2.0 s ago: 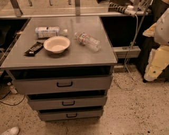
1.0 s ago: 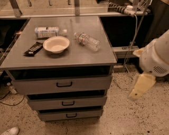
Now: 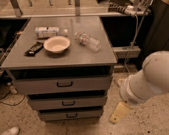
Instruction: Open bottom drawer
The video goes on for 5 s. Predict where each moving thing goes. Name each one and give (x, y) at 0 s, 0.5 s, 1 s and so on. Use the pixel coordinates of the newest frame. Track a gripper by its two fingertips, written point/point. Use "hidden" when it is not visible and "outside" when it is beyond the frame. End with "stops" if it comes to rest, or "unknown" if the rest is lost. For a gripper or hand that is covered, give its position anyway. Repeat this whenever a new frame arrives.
robot gripper with yellow fingers: (118, 80)/(111, 122) (107, 94)/(98, 133) (102, 99)/(90, 134) (102, 101)/(89, 134) (102, 104)/(88, 134) (103, 105)/(89, 133) (101, 107)/(88, 134) (96, 109)/(84, 134) (94, 111)/(82, 134) (91, 113)/(80, 134) (89, 115)/(78, 134)

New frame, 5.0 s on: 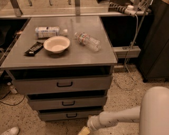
robot gripper with yellow fingers: (89, 115)/(78, 134) (88, 115)/(77, 134) (87, 113)/(76, 133) (87, 110)/(76, 129) (87, 108)/(76, 126) (87, 107)/(77, 125) (87, 107)/(77, 124) (86, 107)/(76, 125) (84, 108)/(75, 126) (83, 109)/(74, 128) (84, 110)/(75, 131)

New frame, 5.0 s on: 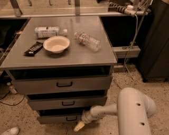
gray drawer with black handle: (70, 116) (70, 117) (70, 118) (70, 120) (70, 120) (70, 121) stops
robot gripper with yellow fingers: (84, 110)/(75, 131) (85, 112)/(77, 132) (86, 114)/(78, 134) (88, 117)/(80, 134) (88, 118)/(80, 134) (89, 119)/(82, 134) (94, 122)/(87, 134) (97, 126)/(91, 134) (94, 123)/(88, 134) (92, 121)/(86, 134) (90, 121)/(85, 134)

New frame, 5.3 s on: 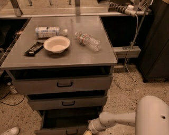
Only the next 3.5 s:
gray drawer with black handle: (70, 122) (70, 123) (70, 123) (70, 124) (71, 125) (71, 127) stops
robot gripper with yellow fingers: (89, 121)/(84, 134) (89, 122)/(84, 134) (89, 123)/(85, 134) (90, 125)/(86, 134) (94, 129)/(90, 134) (96, 133)/(93, 134) stops

